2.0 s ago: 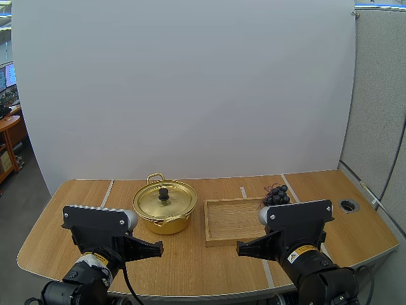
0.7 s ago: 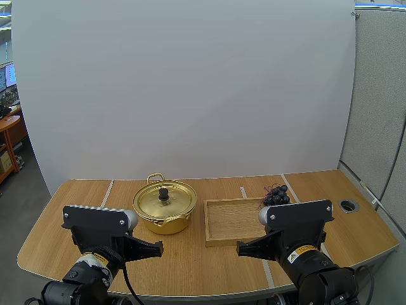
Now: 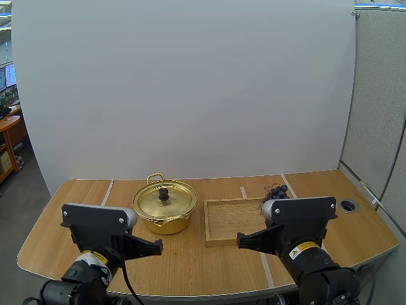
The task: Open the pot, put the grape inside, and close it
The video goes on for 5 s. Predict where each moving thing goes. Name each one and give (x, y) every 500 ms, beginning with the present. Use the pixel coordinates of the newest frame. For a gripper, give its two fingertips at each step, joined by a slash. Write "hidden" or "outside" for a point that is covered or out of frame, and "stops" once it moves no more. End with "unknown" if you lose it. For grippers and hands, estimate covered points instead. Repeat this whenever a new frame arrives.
left gripper: (115, 224)/(119, 224) (101, 144)/(107, 144) (69, 85)/(75, 85) (91, 101)/(97, 102) (116, 128)/(121, 129) (135, 159)/(141, 160) (108, 152)/(150, 163) (122, 151)/(153, 167) (139, 157)/(170, 171) (144, 171)/(171, 184) (150, 180)/(177, 191)
right gripper: (267, 221)/(271, 221) (279, 145)/(285, 145) (288, 110)/(295, 110) (282, 121)/(289, 121) (271, 144)/(277, 144) (268, 163)/(284, 163) (250, 163)/(303, 163) (251, 164)/(304, 164) (259, 179)/(312, 175) (265, 186)/(318, 180) (265, 186)/(318, 180)

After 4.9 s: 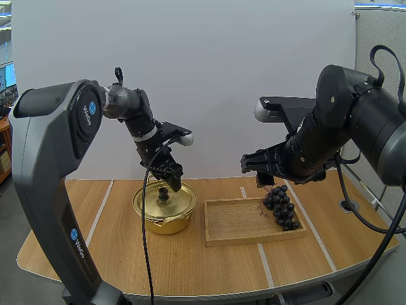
gold pot lid with black knob: (164, 200) (164, 200) (164, 200) (164, 200) (164, 199) (162, 149) (148, 98) (131, 50) (115, 1) stops
left gripper: (150, 179)/(177, 191) (150, 183)/(176, 194) (151, 187)/(175, 198) (156, 194)/(172, 201) (160, 194)/(168, 198) (157, 146)/(164, 149) outside outside outside outside outside
right gripper: (265, 186)/(318, 180) (265, 186)/(318, 180) (265, 186)/(318, 180) (265, 186)/(318, 180) (265, 186)/(318, 180) (265, 186)/(318, 180) (268, 186)/(316, 181) (270, 186)/(313, 183) (273, 186)/(310, 185) (269, 191)/(301, 188) (278, 196)/(306, 194)

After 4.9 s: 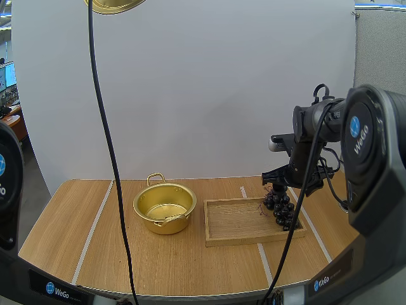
bunch of dark grapes: (280, 207) (280, 207) (280, 207) (280, 207) (281, 208) (281, 208) (283, 209) (284, 209) (277, 200) (261, 177) (246, 155)
right gripper: (278, 196)/(308, 195) (275, 193)/(301, 191) (272, 202)/(298, 199) (270, 209)/(296, 206) (271, 214)/(295, 210) (272, 218)/(295, 214) (274, 220)/(292, 217) (277, 219)/(289, 217) (270, 208)/(282, 206) (254, 183)/(267, 181) (238, 158)/(252, 156)

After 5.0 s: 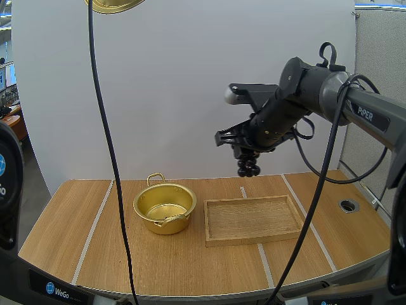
bunch of dark grapes: (246, 155) (203, 155) (175, 164) (171, 183) (169, 194) (166, 201) (165, 205) (164, 204) stops
right gripper: (238, 158)/(252, 156) (195, 158)/(208, 155) (167, 166)/(181, 163) (164, 187)/(177, 184) (162, 198)/(174, 196) (159, 207)/(172, 204) (157, 213)/(171, 209) (154, 214)/(173, 208) (150, 215)/(176, 207) (149, 197)/(174, 188) (148, 176)/(175, 164)

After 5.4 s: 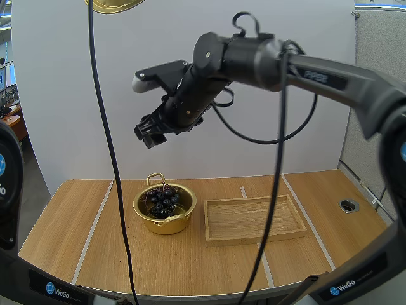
gold pot lid with black knob: (115, 1) (115, 1) (115, 1) (115, 1) (115, 1) (115, 1) (115, 1) (115, 1) (115, 1) (129, 14) (143, 69)
left gripper: outside outside outside outside outside outside outside outside outside (126, 17)/(135, 20) (136, 66)/(144, 70)
right gripper: (150, 147)/(184, 130) (176, 162)/(211, 145) (202, 176)/(238, 160) (227, 191)/(265, 175) (233, 198)/(273, 181) (239, 206)/(281, 187) (244, 213)/(289, 194) (245, 219)/(289, 200) (243, 206)/(287, 188) (243, 203)/(286, 185) (242, 203)/(286, 185)

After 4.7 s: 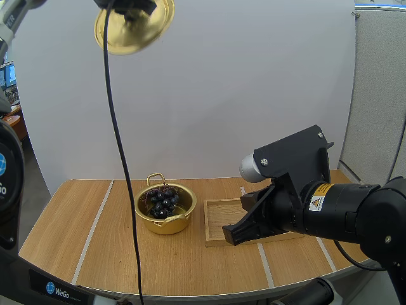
gold pot lid with black knob: (134, 19) (148, 94) (154, 144) (161, 171) (164, 187) (163, 194) stops
left gripper: (126, 17)/(135, 20) (141, 91)/(149, 94) (149, 140)/(156, 143) (157, 167)/(164, 170) (160, 182)/(166, 185) (158, 189)/(165, 192) stops

